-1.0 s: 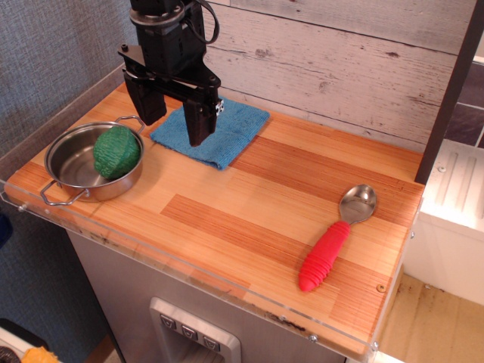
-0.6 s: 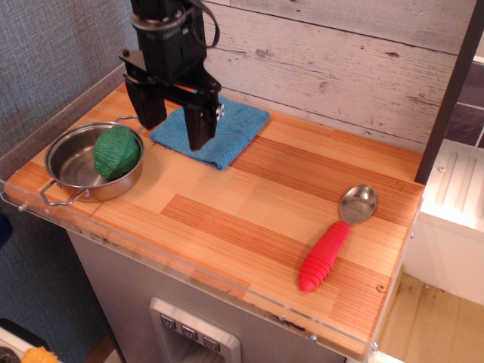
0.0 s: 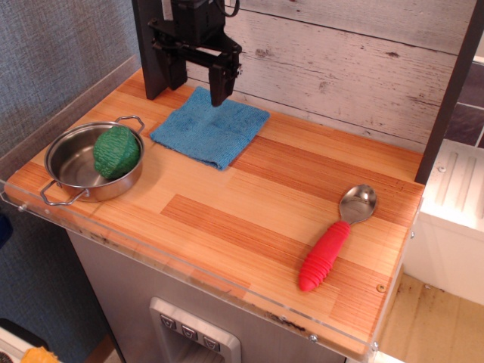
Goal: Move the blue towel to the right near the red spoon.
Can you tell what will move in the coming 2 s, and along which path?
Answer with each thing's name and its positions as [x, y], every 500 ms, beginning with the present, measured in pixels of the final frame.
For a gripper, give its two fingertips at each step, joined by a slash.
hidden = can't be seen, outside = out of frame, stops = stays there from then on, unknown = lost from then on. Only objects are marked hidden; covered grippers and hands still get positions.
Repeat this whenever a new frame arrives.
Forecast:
blue towel: [210, 128] [210, 128] [210, 128] [251, 144] [292, 160]
black robot gripper: [175, 88]/[218, 105] [175, 115]/[216, 131] [171, 127]/[209, 141] [209, 143]/[251, 157] [248, 159]/[293, 174]

